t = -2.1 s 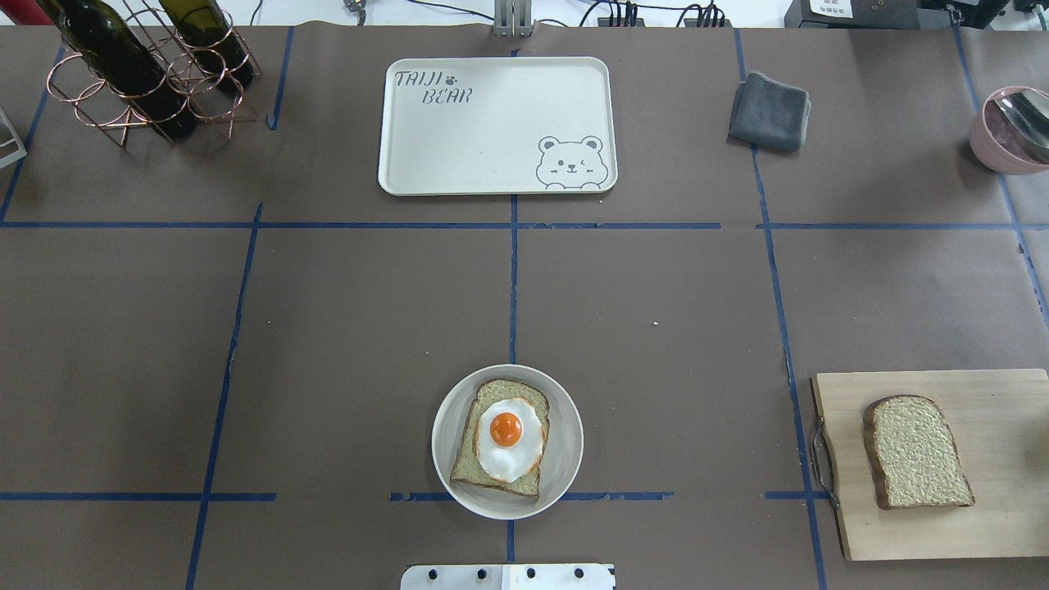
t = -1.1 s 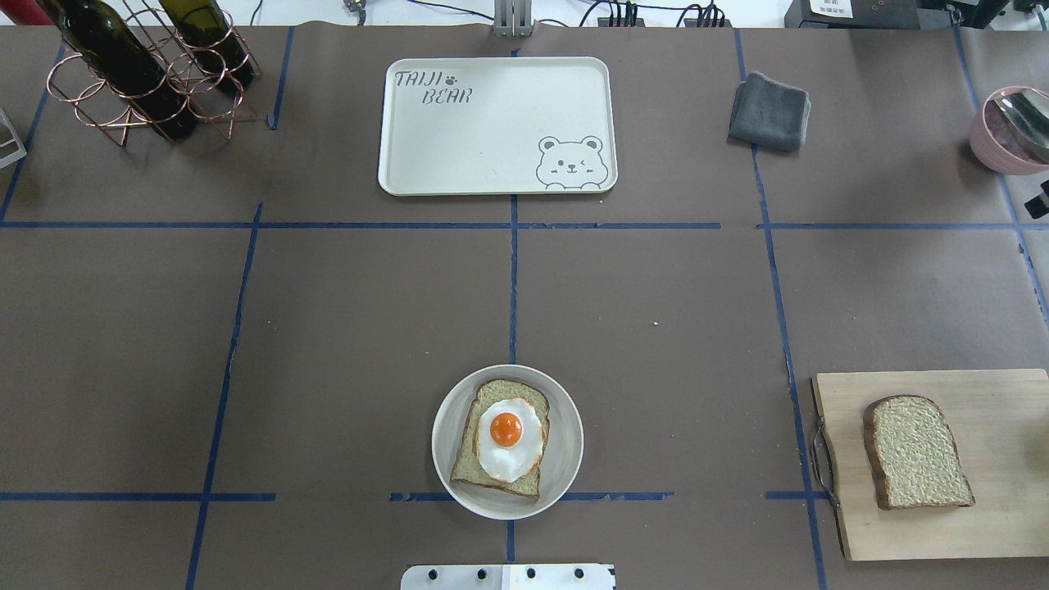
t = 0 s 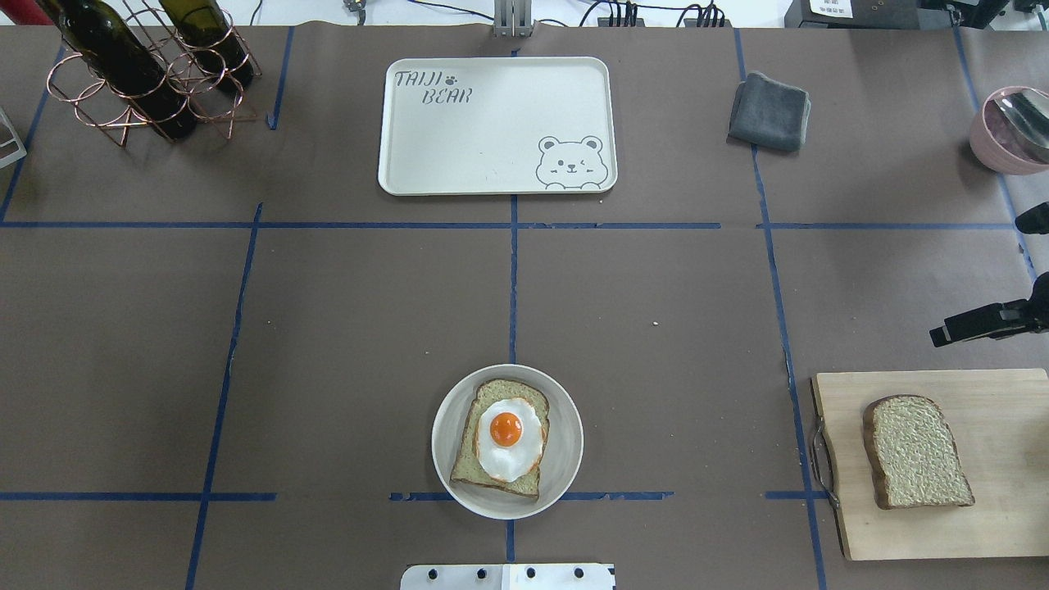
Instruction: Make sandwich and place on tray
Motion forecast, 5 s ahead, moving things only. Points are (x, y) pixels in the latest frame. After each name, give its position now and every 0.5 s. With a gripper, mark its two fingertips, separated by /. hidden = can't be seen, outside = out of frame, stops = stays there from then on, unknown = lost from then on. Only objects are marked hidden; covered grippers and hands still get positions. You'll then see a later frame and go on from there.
slice of bread: (916, 452) (916, 452) (916, 452) (916, 452) (916, 452) (916, 452) (922, 452) (921, 452) (900, 449) (814, 437) (700, 422)
robot's right gripper: (936, 340)/(992, 334) (928, 387)/(985, 385) (915, 416)/(967, 417) (926, 433)/(972, 434) (936, 441)/(954, 441) (933, 444)/(963, 444) (936, 448)/(961, 448) (941, 447)/(949, 447) (930, 442)/(936, 442) (907, 432)/(910, 432) (792, 391)/(794, 392)

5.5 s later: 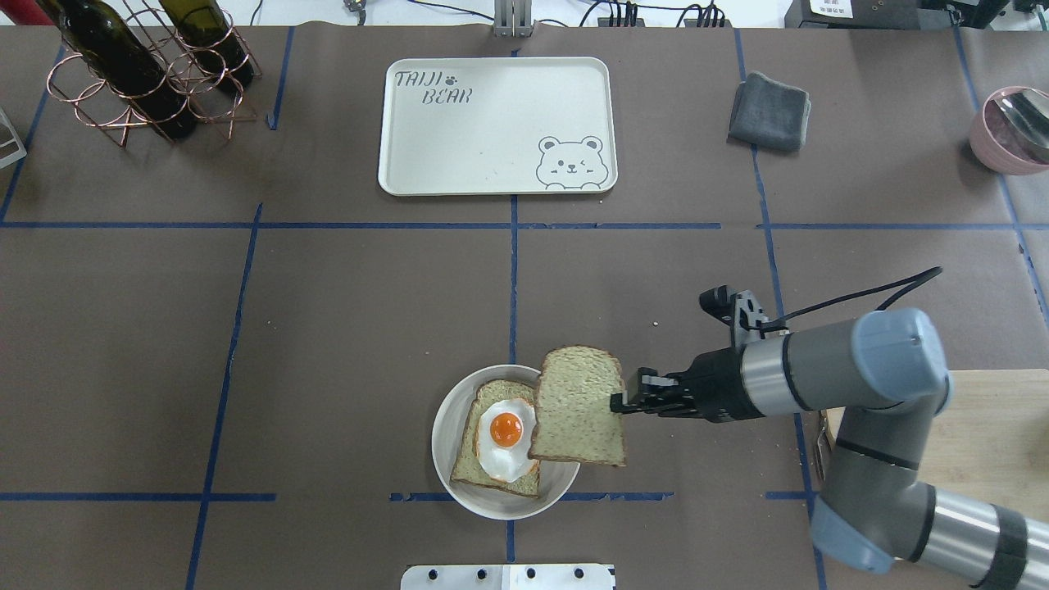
slice of bread: (579, 406) (497, 427) stops
robot's left gripper: outside outside outside outside outside outside (105, 241)/(160, 237) (311, 340)/(370, 329) (374, 386)/(426, 376) (399, 419)/(437, 413) (414, 443)/(443, 440)
robot's right gripper: (615, 403)/(617, 404) (534, 425)/(537, 426) (538, 429)/(541, 430) (537, 428)/(547, 431) (540, 402)/(584, 417) (652, 306)/(704, 333) (720, 285)/(773, 307) (730, 285)/(784, 305) stops

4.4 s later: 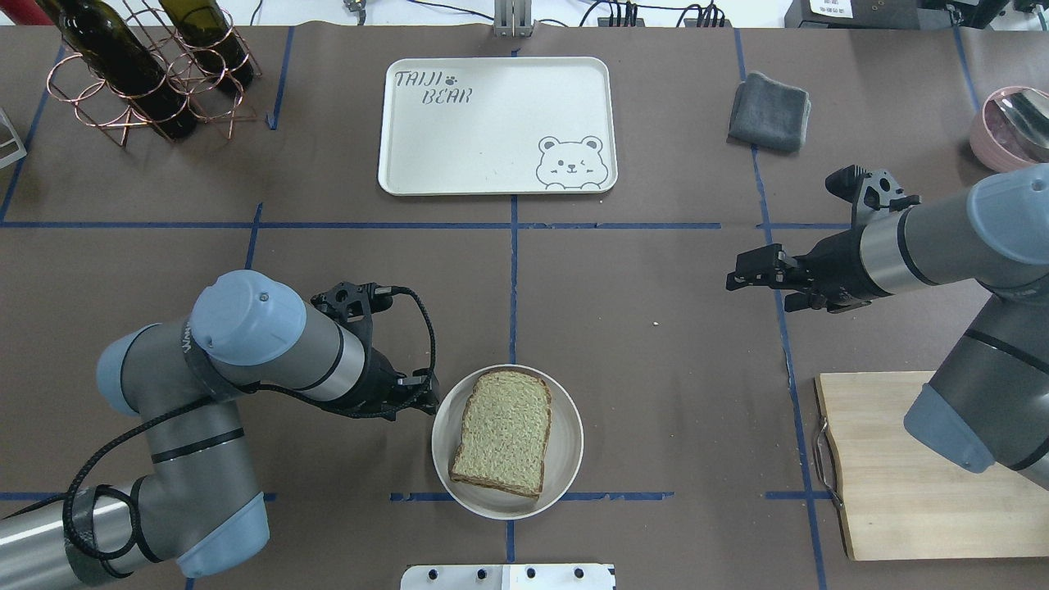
slice of bread: (502, 433) (502, 433) (502, 433) (502, 434) (510, 424) (517, 373) (504, 271) (510, 174) (515, 129) (517, 100) (512, 103)
slice of bread: (502, 439) (502, 439) (502, 439) (502, 440) (509, 431) (516, 382) (503, 282) (507, 187) (511, 143) (513, 116) (510, 119)
round white plate: (506, 441) (506, 441) (506, 441) (507, 442) (514, 433) (519, 385) (506, 286) (509, 189) (513, 143) (515, 115) (510, 117)
robot's left gripper: (395, 415)/(435, 409) (413, 442)/(443, 438) (422, 451)/(445, 448) (433, 457)/(448, 455) (445, 454)/(448, 454) (453, 413)/(456, 412) (439, 313)/(442, 312) (447, 216)/(450, 215) (457, 166)/(460, 164) (466, 152)/(468, 150) (466, 159)/(468, 157)

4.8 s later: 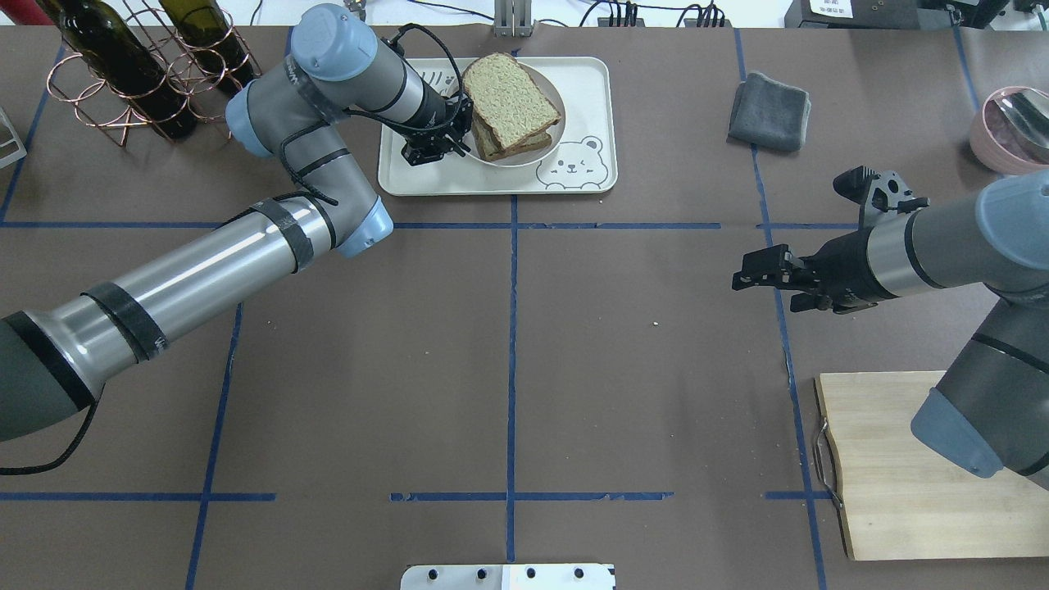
robot's left gripper: (463, 154)/(465, 152) (466, 169)/(480, 156) (415, 189)/(439, 168) (246, 228)/(273, 218) (23, 195)/(52, 201) outside outside outside outside outside outside
robot's right gripper: (735, 284)/(789, 304) (735, 284)/(789, 304) (751, 269)/(804, 291) (897, 206)/(956, 222) (1034, 187)/outside outside outside outside outside outside outside

